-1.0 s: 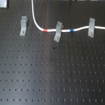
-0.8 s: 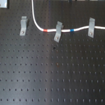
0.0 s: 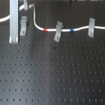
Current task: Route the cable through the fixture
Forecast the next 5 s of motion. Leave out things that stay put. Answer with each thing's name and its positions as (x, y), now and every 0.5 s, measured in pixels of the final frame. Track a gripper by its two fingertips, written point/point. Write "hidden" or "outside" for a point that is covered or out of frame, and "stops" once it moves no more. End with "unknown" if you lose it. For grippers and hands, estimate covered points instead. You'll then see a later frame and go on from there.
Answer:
white cable with colored bands: (45, 30) (44, 30) (44, 30) (46, 30) (45, 30) (45, 31) (45, 31) (45, 30) (46, 30) (48, 29) (49, 30)
robot gripper: (26, 10)/(28, 10) (24, 19)/(25, 18) (20, 20)/(22, 19) (17, 19)/(19, 18) (18, 22)/(20, 21) (18, 24)/(20, 23) (19, 26)/(21, 25) (16, 25)/(18, 24) (14, 23)/(16, 23) (11, 21)/(14, 21) (10, 21)/(13, 20)

